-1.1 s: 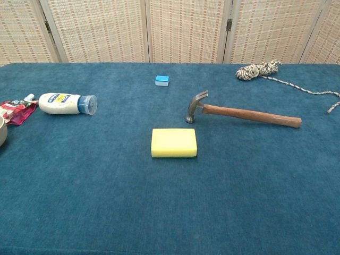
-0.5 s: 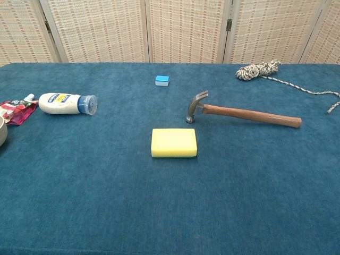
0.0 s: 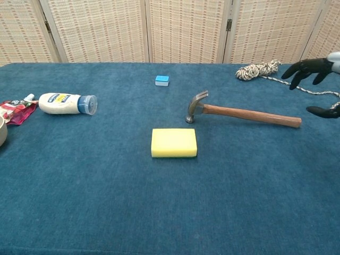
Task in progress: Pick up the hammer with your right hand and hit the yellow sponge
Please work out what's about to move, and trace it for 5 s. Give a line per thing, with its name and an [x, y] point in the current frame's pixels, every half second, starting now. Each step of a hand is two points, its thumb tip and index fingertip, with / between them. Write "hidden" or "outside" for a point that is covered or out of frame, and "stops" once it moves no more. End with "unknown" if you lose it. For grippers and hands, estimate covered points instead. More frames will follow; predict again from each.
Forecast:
claw hammer with wooden handle: [239, 113] [239, 113] [239, 113] [239, 113] [239, 113] [239, 113] [240, 114] [240, 112] [247, 105] [254, 94] [263, 93]
five-fingered robot hand: [307, 109]/[283, 78] [248, 104]/[231, 85] [232, 112]/[220, 99] [231, 114]/[220, 107] [227, 114]/[217, 107] [223, 117]/[217, 107] [224, 116]/[219, 108] [225, 115]/[220, 111] [229, 111]/[224, 112] [234, 100]/[228, 102] [242, 100]/[235, 102]

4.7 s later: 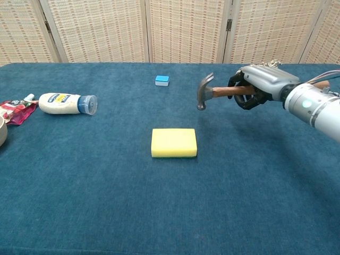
claw hammer with wooden handle: [257, 90] [267, 95] [258, 97] [249, 102] [241, 109] [234, 105] [231, 112] [232, 120] [235, 107] [234, 108] [228, 121]
five-fingered robot hand: [236, 96]/[229, 98] [246, 102]/[239, 105] [236, 105]/[228, 108] [226, 110]/[217, 113] [219, 118]/[210, 121] [212, 112]/[203, 115] [210, 120]/[202, 123] [210, 127]/[203, 131] [217, 113]/[209, 116] [219, 110]/[212, 96] [247, 105]/[236, 68]

